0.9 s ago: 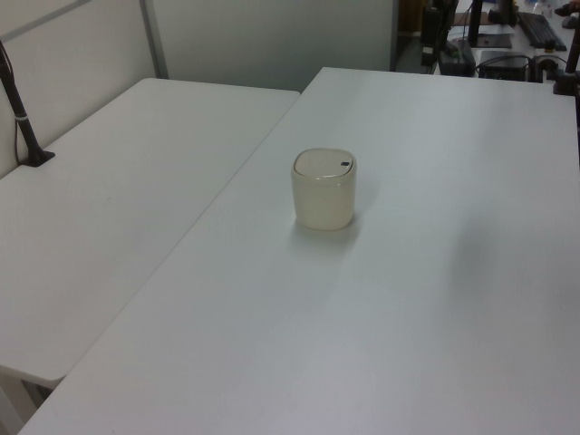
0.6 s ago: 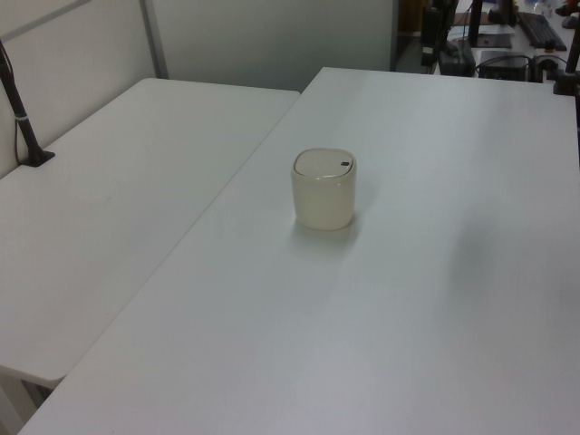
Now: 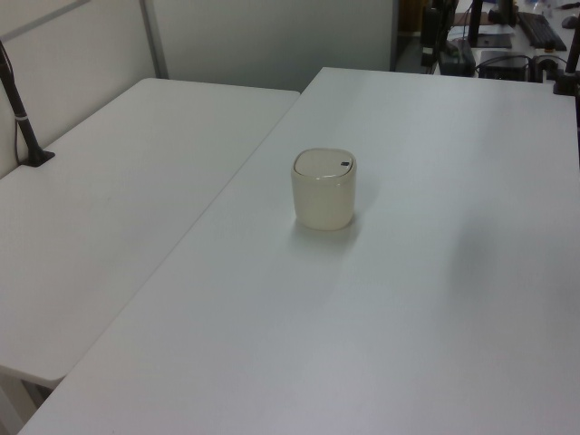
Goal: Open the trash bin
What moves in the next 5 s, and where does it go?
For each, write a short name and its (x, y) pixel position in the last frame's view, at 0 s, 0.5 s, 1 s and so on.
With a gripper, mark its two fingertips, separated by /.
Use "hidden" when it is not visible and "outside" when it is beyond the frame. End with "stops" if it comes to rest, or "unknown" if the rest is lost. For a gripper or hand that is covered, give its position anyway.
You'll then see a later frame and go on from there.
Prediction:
gripper: (439, 51)/(427, 66) (439, 51)/(427, 66) (434, 54)/(422, 69) (413, 64)/(397, 78) (378, 93)/(362, 98) (343, 128)/(343, 128) (331, 151)/(330, 151) (327, 167)/(327, 167) stops

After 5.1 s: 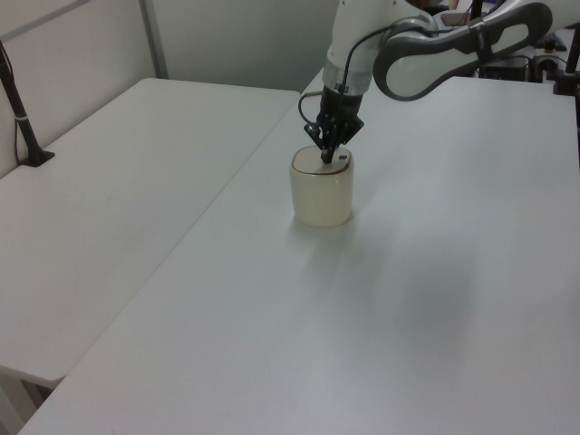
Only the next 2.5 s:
gripper: (326, 160)/(326, 160) (352, 93)/(350, 93) (390, 57)/(372, 60) (416, 46)/(396, 59) (424, 48)/(420, 66) (439, 51)/(438, 68)

